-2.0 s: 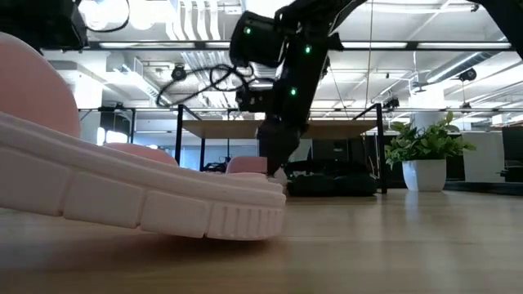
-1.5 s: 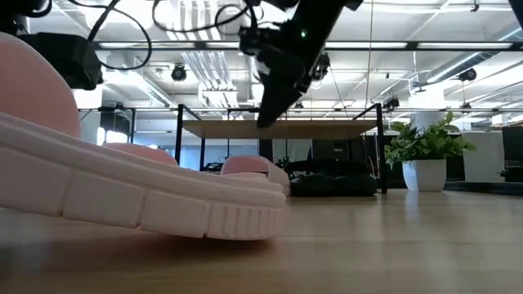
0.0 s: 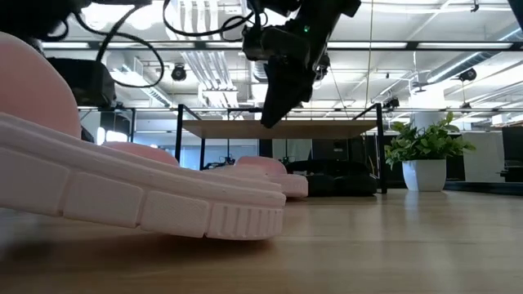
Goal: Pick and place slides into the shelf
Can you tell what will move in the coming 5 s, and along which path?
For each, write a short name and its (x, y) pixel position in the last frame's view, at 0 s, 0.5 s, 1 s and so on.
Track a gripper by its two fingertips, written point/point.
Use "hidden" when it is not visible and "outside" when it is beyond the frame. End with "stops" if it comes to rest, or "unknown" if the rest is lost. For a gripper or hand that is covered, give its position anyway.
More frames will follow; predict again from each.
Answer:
pink slide sandal: (141, 176) (165, 177) (185, 178) (185, 178) (185, 178) (185, 178) (185, 178) (185, 178) (184, 178) (183, 178) (205, 97)
robot's left gripper: (54, 207)/(50, 206) (126, 198)/(125, 198) (115, 158)/(114, 157) (99, 141)/(98, 138) (89, 140)/(88, 137) (88, 146)/(87, 143) (75, 117)/(73, 113) (68, 99)/(65, 94) (64, 104)/(61, 100) (64, 107)/(61, 102) (62, 110)/(59, 106)
robot's right gripper: (265, 125)/(267, 127) (270, 123)/(272, 125) (263, 119)/(266, 120) (266, 134)/(266, 127) (270, 136)/(269, 128) (269, 136)/(268, 132) (230, 125)/(228, 123) (202, 131)/(201, 125) (199, 170)/(197, 158) (194, 163)/(197, 154) (197, 81)/(197, 81)

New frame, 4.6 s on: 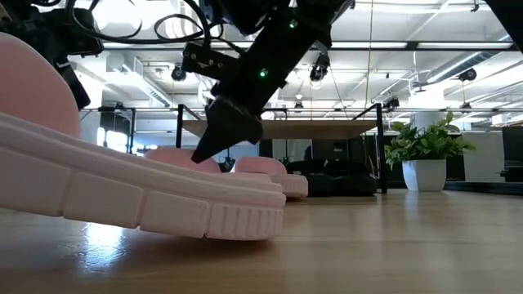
pink slide sandal: (183, 178) (210, 77) (263, 87) (299, 110) stops
pink slide sandal: (86, 162) (86, 162) (86, 162) (86, 162) (86, 162) (86, 162) (86, 162) (86, 162) (86, 162) (88, 154) (153, 131)
robot's left gripper: (64, 108)/(61, 103) (62, 110)/(59, 106) (63, 109)/(60, 105) (64, 109)/(61, 105) (64, 110)/(61, 106) (71, 100)/(68, 96) outside outside outside outside outside
robot's right gripper: (196, 159)/(197, 154) (213, 53)/(213, 53) (288, 84)/(288, 84) (308, 104)/(308, 104) (311, 104)/(314, 100) (326, 77)/(332, 74) (290, 4)/(305, 31) (156, 3)/(190, 52) (38, 17)/(84, 83) outside/(11, 109) (60, 75)/(61, 76)

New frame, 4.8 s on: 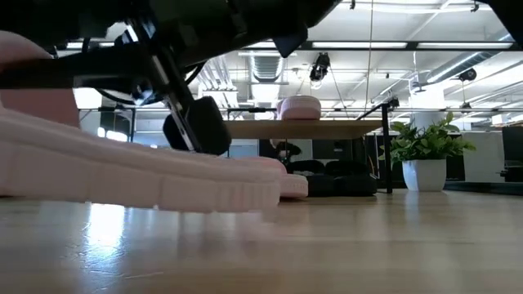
pink slide sandal: (90, 147) (248, 108) (233, 171) (222, 175) (211, 180) (204, 183) stops
pink slide sandal: hidden (29, 194) (29, 194) (29, 194) (29, 194) (36, 195) (53, 196) (70, 197) (74, 198) (74, 198) (82, 201)
robot's right gripper: outside (205, 82)/(205, 83) (200, 143)/(201, 145) (173, 148)/(194, 163) (136, 77)/(160, 99) (137, 78)/(161, 99) (136, 76)/(160, 98) (133, 72)/(158, 96) (146, 86)/(171, 107) (147, 87)/(172, 107) (156, 93)/(181, 113)

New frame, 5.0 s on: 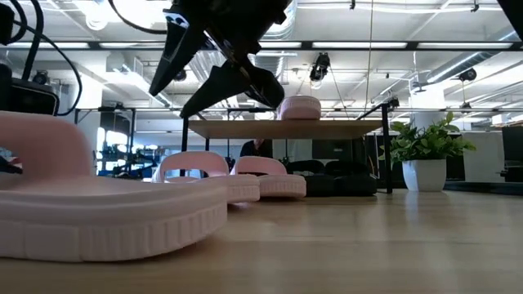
pink slide sandal: (82, 201) (143, 119) (200, 97) (240, 84) (248, 67) (253, 78) (268, 80) (257, 71) (249, 104) (252, 107) (256, 98)
robot's left gripper: outside (88, 87)/(88, 86) (167, 83)/(167, 83) (204, 60)/(204, 60) (207, 47)/(207, 47) (205, 67)/(205, 62) (150, 63)/(149, 46) (110, 98)/(112, 85) (103, 99)/(106, 86) (102, 100)/(104, 87) (107, 93)/(110, 79)
robot's right gripper: (156, 93)/(181, 113) (203, 46)/(226, 66) (223, 13)/(243, 33) (217, 29)/(235, 47) (225, 46)/(237, 57) (235, 61)/(236, 62) (249, 54)/(249, 54) (258, 49)/(259, 51) (241, 89)/(241, 90) (252, 92)/(253, 94) (243, 77)/(251, 87)

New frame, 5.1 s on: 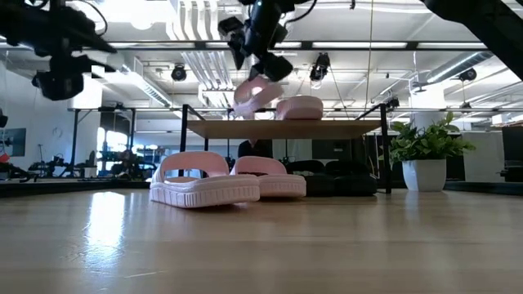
pink slide sandal: (257, 96) (248, 110) (248, 110) (248, 110) (248, 110) (249, 110) stops
robot's left gripper: (114, 83)/(116, 69) (129, 90)/(132, 76) (149, 38)/(149, 23) (214, 83)/(214, 83) (216, 110)/(216, 110) (213, 120)/(213, 120) (228, 126)/(228, 126) (231, 123)/(231, 123) (219, 124)/(219, 124) (223, 115)/(223, 115) (251, 106)/(251, 106)
robot's right gripper: (240, 69)/(250, 79) (247, 92)/(258, 101) (240, 52)/(254, 56) (317, 49)/(318, 49) (381, 43)/(381, 43) (357, 85)/(357, 85) (340, 112)/(340, 112) (320, 117)/(320, 117) (341, 117)/(341, 117) (342, 89)/(342, 89) (330, 85)/(330, 85)

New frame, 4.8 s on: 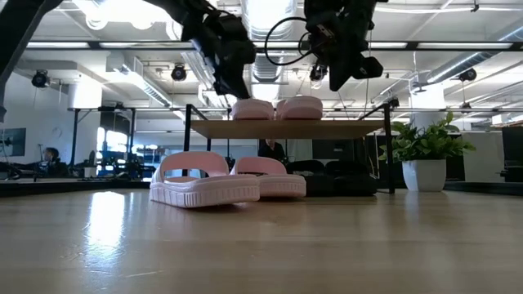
pink slide sandal: (266, 179) (266, 179) (266, 179) (266, 179) (266, 179) (266, 179) (272, 179) (286, 179) stops
pink slide sandal: (204, 183) (204, 183) (204, 183) (204, 183) (204, 183) (204, 183) (224, 183) (246, 182) (243, 182) (235, 181) (227, 180)
black slide sandal: (308, 179) (308, 179) (308, 179) (308, 179) (308, 179) (308, 179) (311, 179) (319, 179) stops
robot's left gripper: (245, 102)/(245, 102) (252, 114)/(252, 114) (253, 115)/(253, 115) (257, 93)/(257, 93) (195, 85)/(195, 85) (161, 118)/(161, 118) (146, 181)/(146, 181) (201, 191)/(201, 191) (214, 113)/(214, 113) (297, 143)/(297, 143) (263, 190)/(263, 190)
robot's right gripper: (334, 90)/(334, 90) (314, 85)/(314, 85) (305, 104)/(305, 104) (302, 89)/(302, 89) (335, 80)/(335, 80) (379, 102)/(379, 102) (377, 100)/(377, 100) (379, 104)/(379, 104) (395, 107)/(395, 107) (396, 108)/(396, 108) (403, 110)/(403, 110)

